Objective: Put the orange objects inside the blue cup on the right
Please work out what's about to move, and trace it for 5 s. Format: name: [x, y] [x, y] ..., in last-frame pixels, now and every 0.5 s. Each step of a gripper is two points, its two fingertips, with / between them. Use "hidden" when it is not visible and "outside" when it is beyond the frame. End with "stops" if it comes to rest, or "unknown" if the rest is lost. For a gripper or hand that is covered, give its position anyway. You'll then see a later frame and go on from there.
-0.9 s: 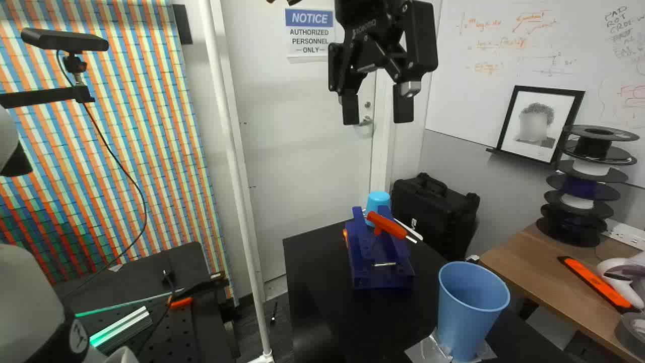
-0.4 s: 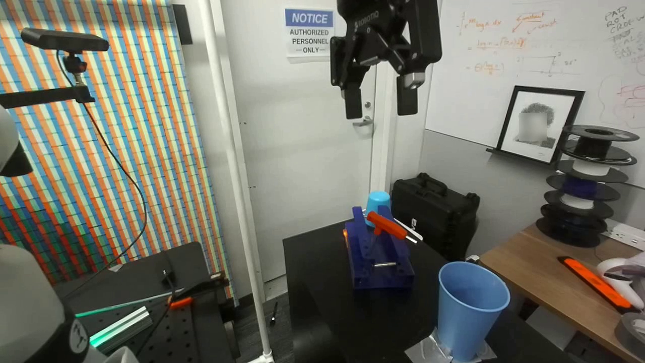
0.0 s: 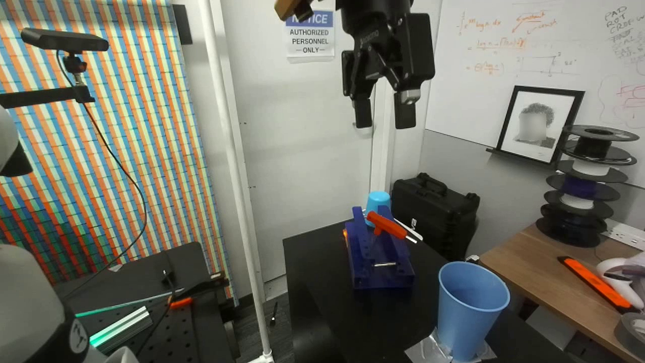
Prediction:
orange T-handle hex key: [385, 229] [385, 229] [385, 229] [385, 229] [385, 228] [384, 223] [382, 208] [397, 181] [438, 170] [457, 211] [476, 251]
gripper: [407, 128]/[367, 128] [390, 178]/[375, 166] [384, 213]/[379, 197] [385, 232]/[383, 215] [391, 238]/[389, 226] [388, 231]/[387, 227] [390, 214]/[389, 210] [395, 178]/[394, 175] [472, 157]/[468, 155] [503, 198]/[497, 194] [482, 251]/[476, 244]

